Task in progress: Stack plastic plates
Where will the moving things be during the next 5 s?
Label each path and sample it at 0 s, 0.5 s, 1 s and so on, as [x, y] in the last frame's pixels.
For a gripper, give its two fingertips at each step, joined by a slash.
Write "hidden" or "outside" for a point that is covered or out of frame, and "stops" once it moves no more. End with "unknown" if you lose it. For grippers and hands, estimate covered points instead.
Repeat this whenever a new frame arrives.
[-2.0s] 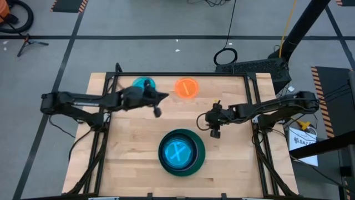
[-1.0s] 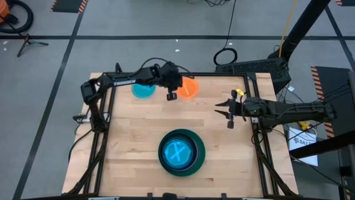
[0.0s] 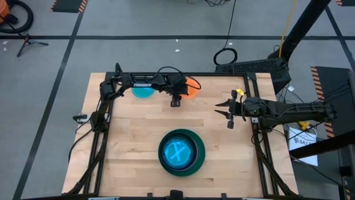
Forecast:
translucent teal plate: [144, 87] [144, 87] [144, 87] [143, 87] [142, 87] [145, 86] [149, 84] [157, 93] [172, 118] [177, 133] [177, 144]
robot's left gripper: [182, 93]/[181, 97] [176, 90]/[175, 95] [169, 88]/[169, 93] [153, 88]/[155, 92] [150, 91]/[151, 95] [151, 93]/[151, 94] [152, 94]/[152, 94] [158, 95]/[158, 95] [164, 127]/[164, 127] [166, 143]/[166, 143] [168, 153]/[168, 153]

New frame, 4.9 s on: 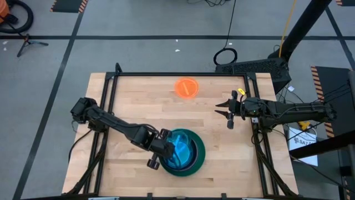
translucent teal plate: [177, 143] [178, 146] [178, 148] [178, 149] [177, 152] stops
robot's left gripper: [168, 152]/[168, 152] [168, 153]/[168, 154] [168, 155]/[168, 155] [168, 155]/[168, 156] [167, 154]/[166, 157] [156, 140]/[154, 143] [148, 112]/[148, 115] [140, 103]/[141, 106] [140, 100]/[140, 102] stops
robot's right gripper: [215, 110]/[216, 106] [215, 110]/[216, 106] [215, 110]/[216, 106] [215, 110]/[216, 106] [215, 110]/[216, 106] [214, 106]/[215, 102] [201, 97]/[203, 94] [187, 93]/[189, 90] [180, 91]/[182, 89] [182, 99]/[184, 96] [182, 98]/[184, 95]

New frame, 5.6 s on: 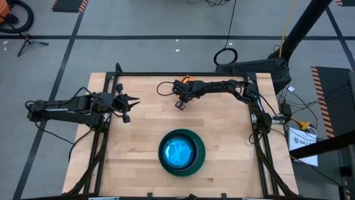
translucent teal plate: [177, 153] [177, 153] [177, 153] [177, 153] [177, 153] [177, 153] [177, 153] [178, 154] [177, 151] [173, 139] [172, 138]
translucent orange plate: [186, 87] [182, 113] [177, 139] [178, 143] [178, 147] [178, 148] [178, 150] [178, 153] [178, 152] [173, 139] [172, 138]
large dark green plate: [182, 152] [182, 152] [182, 152] [182, 152] [182, 152] [182, 152] [182, 152] [182, 152] [180, 149] [175, 134] [175, 134]
black plate: [178, 152] [178, 152] [178, 152] [178, 152] [178, 152] [178, 152] [178, 152] [178, 153] [177, 150] [172, 138] [172, 138]
robot's left gripper: [140, 99]/[140, 102] [140, 99]/[140, 101] [141, 97]/[142, 100] [143, 100]/[144, 103] [147, 114]/[147, 117] [151, 127]/[151, 129] [151, 127]/[151, 130] [151, 127]/[151, 129] [151, 127]/[151, 129] [151, 127]/[151, 130] [145, 125]/[145, 128]
robot's right gripper: [183, 97]/[184, 97] [183, 101]/[183, 101] [181, 149]/[181, 149] [178, 163]/[179, 158] [180, 182]/[182, 175] [178, 158]/[180, 155] [176, 153]/[176, 153] [179, 164]/[179, 164] [190, 181]/[190, 181] [188, 156]/[188, 156] [187, 140]/[187, 140]

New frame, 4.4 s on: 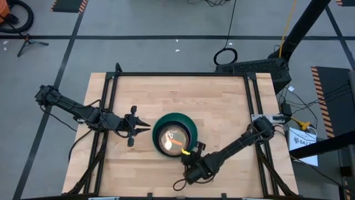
robot's left gripper: [151, 127]/[151, 129] [147, 127]/[146, 130] [137, 119]/[137, 122] [131, 115]/[131, 118] [136, 118]/[136, 121] [137, 115]/[137, 118] stops
robot's right gripper: [188, 158]/[188, 158] [187, 145]/[187, 145] [201, 124]/[201, 124] [218, 120]/[218, 120] [224, 119]/[224, 119] stops

